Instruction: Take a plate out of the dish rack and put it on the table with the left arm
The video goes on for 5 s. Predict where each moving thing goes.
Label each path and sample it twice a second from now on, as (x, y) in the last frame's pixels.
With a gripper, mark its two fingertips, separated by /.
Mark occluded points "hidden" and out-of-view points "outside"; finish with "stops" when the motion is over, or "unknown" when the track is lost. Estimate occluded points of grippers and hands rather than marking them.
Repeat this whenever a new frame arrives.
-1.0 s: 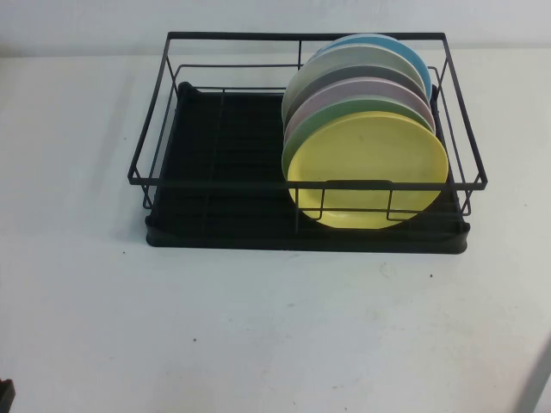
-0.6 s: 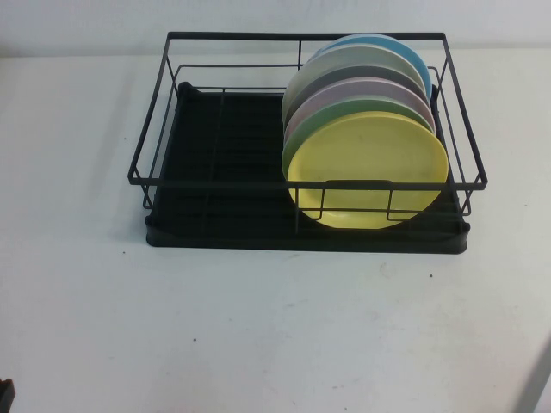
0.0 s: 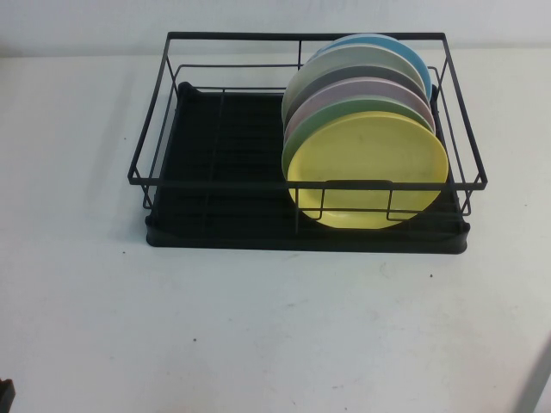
robot's left gripper: (6, 396)/(6, 396) (6, 396)/(6, 396) outside outside (158, 89)/(158, 89) (297, 135)/(304, 149) (327, 109)/(343, 136) (343, 104)/(359, 131) (318, 93)/(332, 124) (352, 108)/(363, 140) (356, 113)/(367, 145)

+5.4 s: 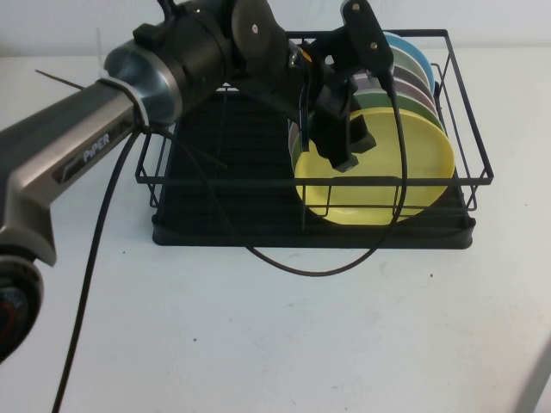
yellow plate: (375, 166) (372, 126) (368, 79) (344, 157) (328, 285) (317, 301) (310, 311) stops
robot's left gripper: (356, 114)/(366, 141) (358, 117)/(360, 122) outside/(342, 2) (291, 121)/(296, 122) (256, 271)/(260, 270) (246, 286)/(259, 284) (213, 233)/(240, 237) (163, 239)/(163, 239) (80, 256)/(81, 256) (14, 313)/(15, 313) (7, 392)/(7, 392)

